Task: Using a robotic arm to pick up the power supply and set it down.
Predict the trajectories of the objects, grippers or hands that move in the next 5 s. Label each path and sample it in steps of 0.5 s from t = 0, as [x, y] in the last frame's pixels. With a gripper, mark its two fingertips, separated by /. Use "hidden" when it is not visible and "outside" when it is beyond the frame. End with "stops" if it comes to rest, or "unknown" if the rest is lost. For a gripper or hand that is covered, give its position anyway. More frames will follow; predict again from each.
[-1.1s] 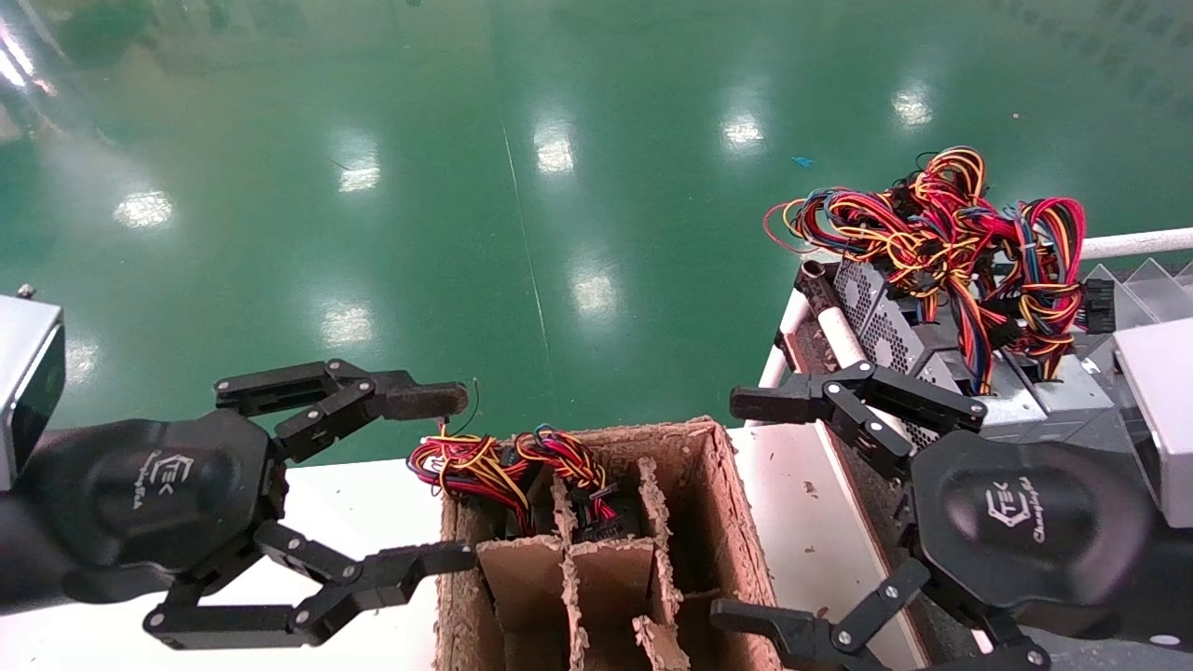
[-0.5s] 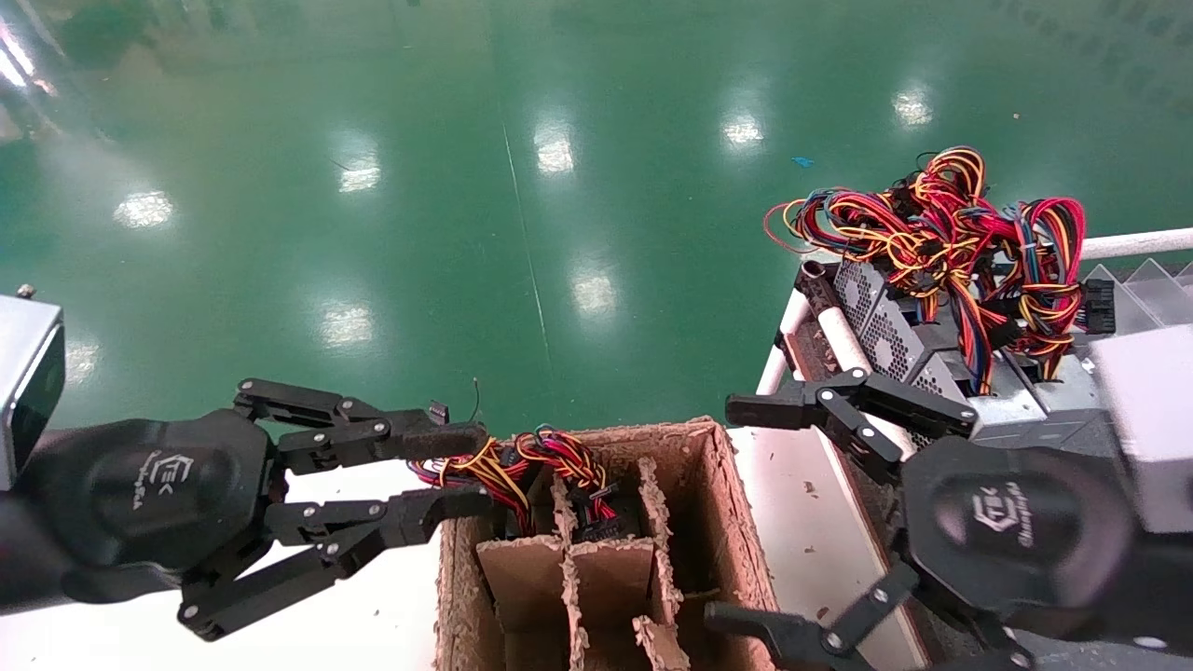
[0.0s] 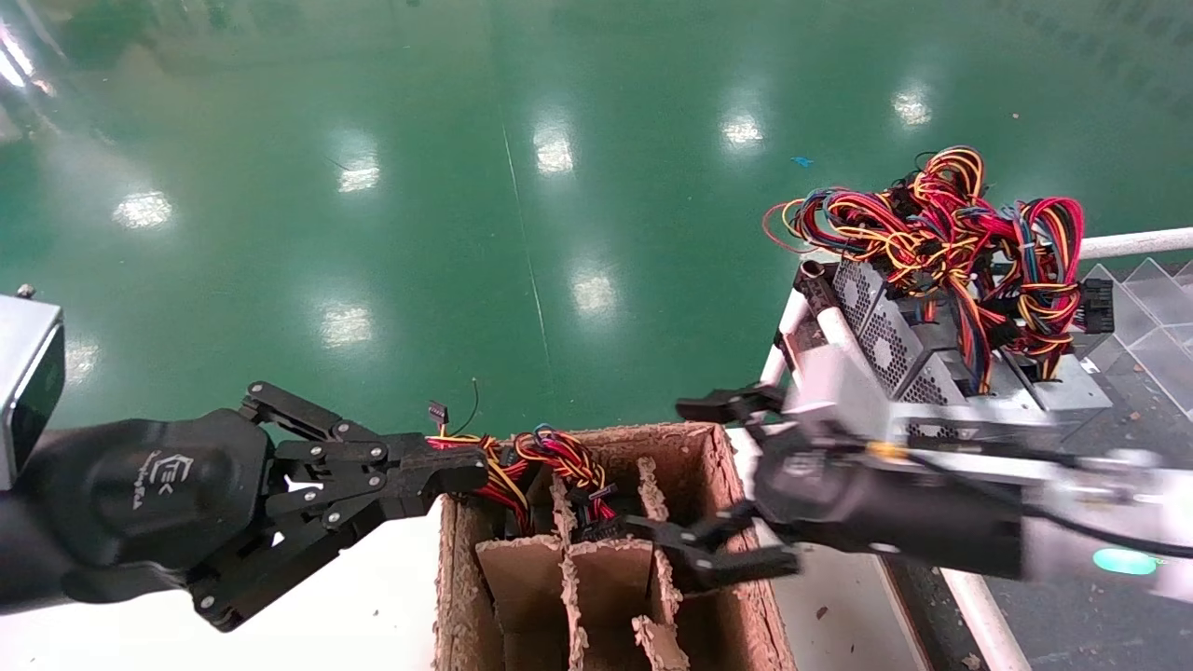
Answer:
grey power supply with coloured cables: [602, 524] [602, 524] [602, 524] [607, 518] [619, 503] [761, 250] [1115, 56] [1124, 210] [1133, 365] [1125, 402] [1109, 384]
cardboard box with dividers: [606, 574] [606, 574] [606, 574] [607, 572] [610, 568] [621, 555] stops
robot's left gripper: [490, 480]/[489, 458] [490, 474]/[490, 464] [489, 489]/[488, 449] [477, 533]/[476, 414] [456, 571]/[459, 390] [448, 583]/[452, 383] stops
robot's right gripper: [632, 524]/[667, 432] [557, 486]/[597, 418] [547, 473]/[578, 423] [555, 457]/[568, 436] [593, 359]/[599, 349] outside outside outside outside outside [1143, 225]/[1155, 218]

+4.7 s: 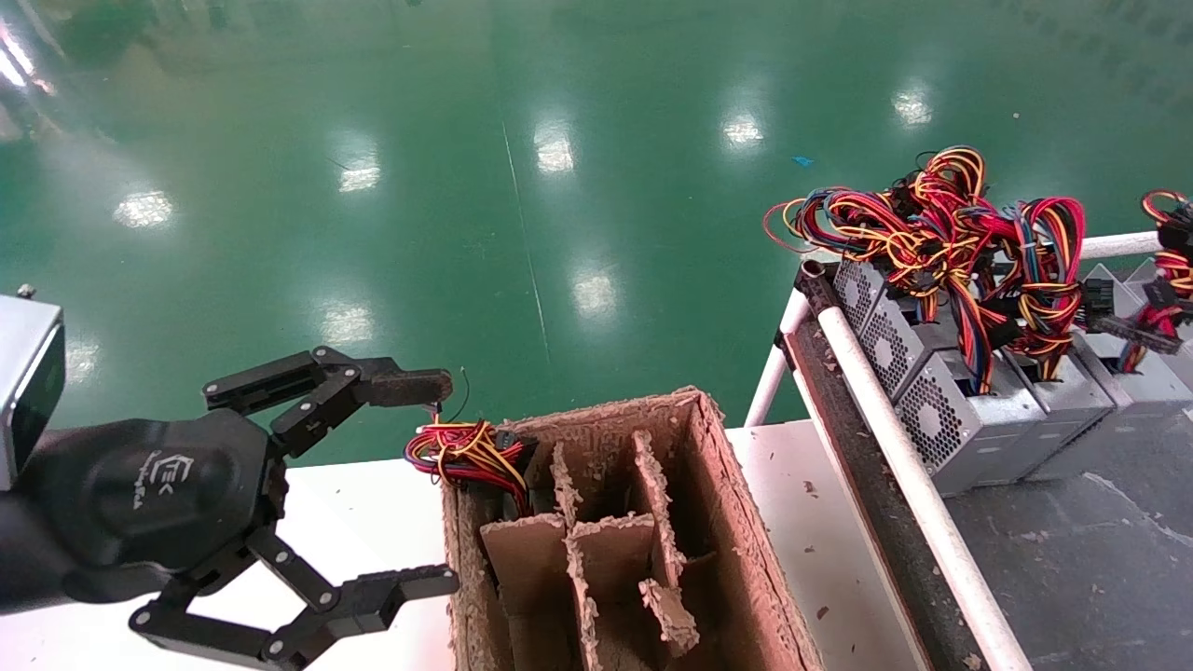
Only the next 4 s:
robot's right gripper: [1170, 237]/[1182, 230] [1130, 226]/[1145, 216] [1096, 203]/[1134, 179] [973, 262]/[1027, 213] [869, 343]/[916, 268] [785, 443]/[816, 338] [725, 589]/[738, 429] [715, 631]/[722, 453] [718, 618]/[727, 446]

